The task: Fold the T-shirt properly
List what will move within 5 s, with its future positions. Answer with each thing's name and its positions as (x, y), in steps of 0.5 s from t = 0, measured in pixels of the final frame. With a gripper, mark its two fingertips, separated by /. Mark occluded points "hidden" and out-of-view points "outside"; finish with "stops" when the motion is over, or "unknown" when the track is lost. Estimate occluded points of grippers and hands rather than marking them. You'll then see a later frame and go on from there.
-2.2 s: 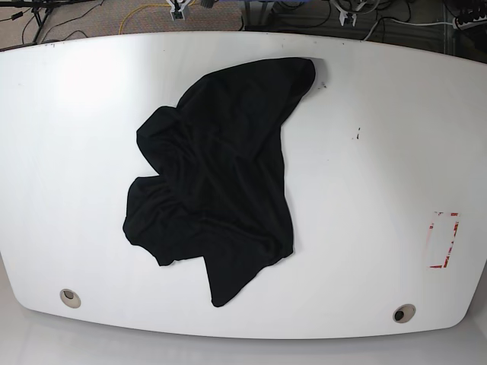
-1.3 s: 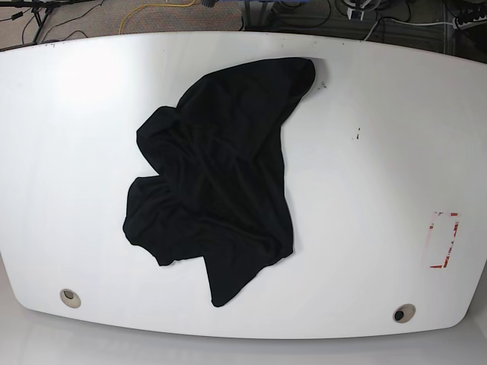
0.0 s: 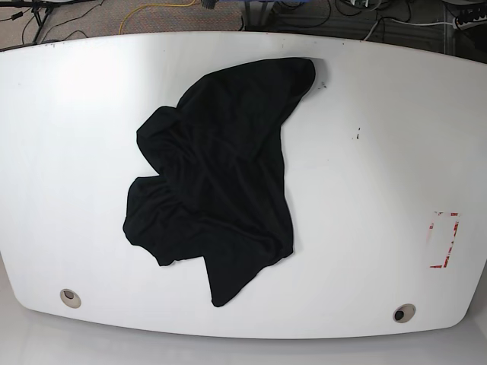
robot's left gripper: outside outside outside (374, 9)/(352, 4) (371, 4)/outside (379, 25)/(355, 18) (392, 62)/(367, 57) (390, 79)/(365, 74) (381, 111)/(355, 105) (388, 127)/(362, 121) (391, 122)/(357, 114)
robot's right gripper: outside outside outside outside outside (160, 12)/(152, 15) (146, 28)/(138, 29) (152, 56)/(144, 57) (165, 91)/(151, 94) (163, 132)/(137, 136) (169, 147)/(137, 152)

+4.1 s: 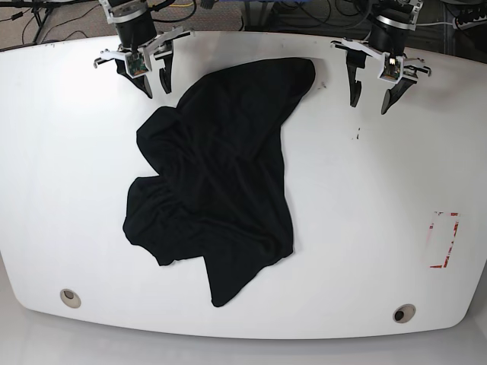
robot's left gripper: (384, 115)/(358, 109) (388, 127)/(362, 121) (392, 121)/(357, 113) (368, 109)/(335, 99) (361, 125)/(324, 112) (355, 146)/(317, 133) (351, 146)/(315, 134) (354, 150)/(321, 140) (344, 157)/(311, 147) (343, 153)/(309, 144) (339, 165)/(305, 156)
robot's right gripper: (163, 99)/(146, 103) (167, 140)/(139, 144) (170, 145)/(138, 150) (171, 127)/(143, 132) (177, 125)/(148, 130) (154, 145)/(125, 146) (134, 179)/(109, 173) (143, 161)/(116, 160) (147, 174)/(119, 174) (160, 183)/(132, 185) (171, 180)/(144, 182)

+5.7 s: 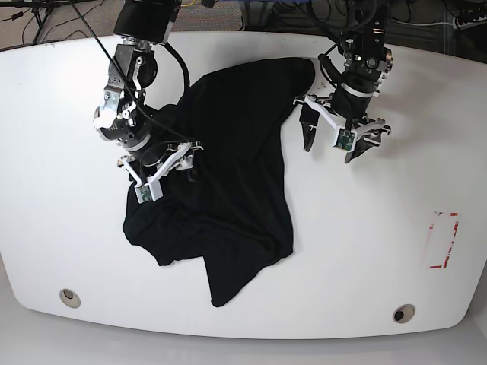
black T-shirt: (221, 176) (221, 176) (221, 176) (221, 176) (221, 176) (221, 176) (221, 176) (221, 176) (228, 176) (218, 175) (191, 169)
robot's left gripper: (344, 162)/(311, 152) (319, 161)/(285, 147) (324, 157)/(291, 143) (332, 154)/(299, 141) (327, 151)/(294, 138) (329, 160)/(296, 147) (330, 160)/(297, 147) (332, 157)/(299, 144) (339, 161)/(306, 149) (337, 159)/(304, 146) (328, 160)/(295, 148)
robot's right gripper: (193, 180)/(167, 183) (146, 179)/(121, 176) (154, 168)/(130, 165) (154, 179)/(132, 175) (165, 178)/(148, 176) (163, 178)/(145, 175) (166, 177)/(151, 175) (168, 177)/(157, 176) (177, 175)/(175, 175) (163, 171)/(161, 171) (126, 173)/(124, 174)

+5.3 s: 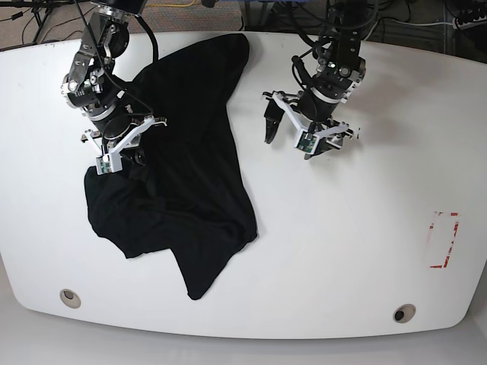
robot's left gripper: (304, 158)/(271, 145) (320, 150)/(288, 137) (309, 148)/(278, 133) (243, 168)/(212, 150) (254, 186)/(217, 168) (255, 191)/(219, 174) (261, 182)/(227, 168) (286, 181)/(252, 167) (287, 179)/(254, 163) (289, 183)/(255, 167) (289, 184)/(255, 168)
robot's right gripper: (144, 164)/(142, 164) (134, 162)/(132, 162) (136, 159)/(113, 161) (133, 158)/(113, 160) (136, 156)/(116, 158) (137, 157)/(118, 160) (137, 157)/(118, 160) (141, 149)/(126, 151) (142, 150)/(122, 153) (144, 158)/(116, 162) (144, 161)/(117, 164)

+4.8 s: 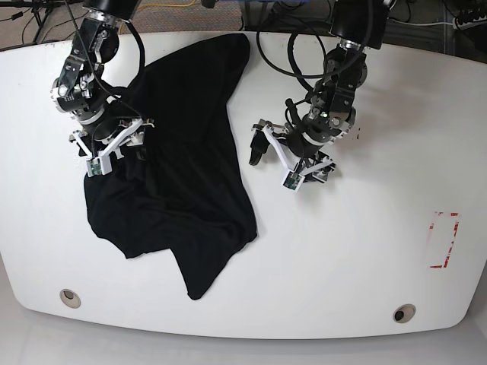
black T-shirt: (174, 165) (174, 165) (174, 165) (174, 165) (174, 165) (174, 165) (174, 165) (174, 165) (196, 174) (225, 212) (227, 258)
robot's left gripper: (289, 183)/(255, 167) (289, 184)/(255, 168) (289, 184)/(255, 168) (284, 218)/(246, 204) (277, 230)/(241, 221) (260, 232)/(225, 225) (247, 227)/(230, 223) (241, 228)/(238, 227) (269, 257)/(266, 257) (336, 298)/(333, 298) (372, 342)/(369, 342)
robot's right gripper: (145, 159)/(118, 162) (144, 161)/(120, 163) (131, 164)/(129, 165) (130, 164)/(128, 165) (131, 161)/(129, 161) (135, 163)/(133, 163) (135, 164)/(133, 165) (134, 165)/(132, 165) (126, 188)/(124, 188) (112, 234)/(110, 234) (92, 291)/(90, 292)

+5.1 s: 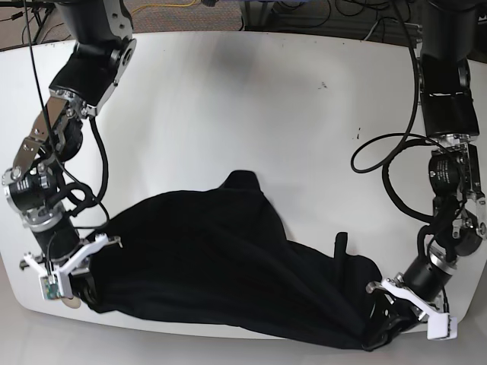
black T-shirt: (227, 267) (217, 290) (193, 267) (192, 245) (178, 236) (178, 222) (178, 208) (178, 194) stops
robot's left gripper: (378, 354)/(375, 354) outside outside (409, 293)/(406, 293) (395, 234)/(392, 233) (393, 205)/(390, 205) (341, 201)/(314, 192) (288, 206)/(256, 198) (268, 214)/(237, 207) (253, 212)/(241, 210) (249, 210)/(247, 209)
robot's right gripper: (95, 308)/(92, 308) outside (95, 337)/(92, 338) (130, 245)/(128, 246) (163, 184)/(161, 185) (191, 127)/(189, 127) (203, 112)/(201, 112) (204, 113)/(202, 113) (203, 117)/(201, 117) (202, 122)/(200, 122) (201, 130)/(199, 131)

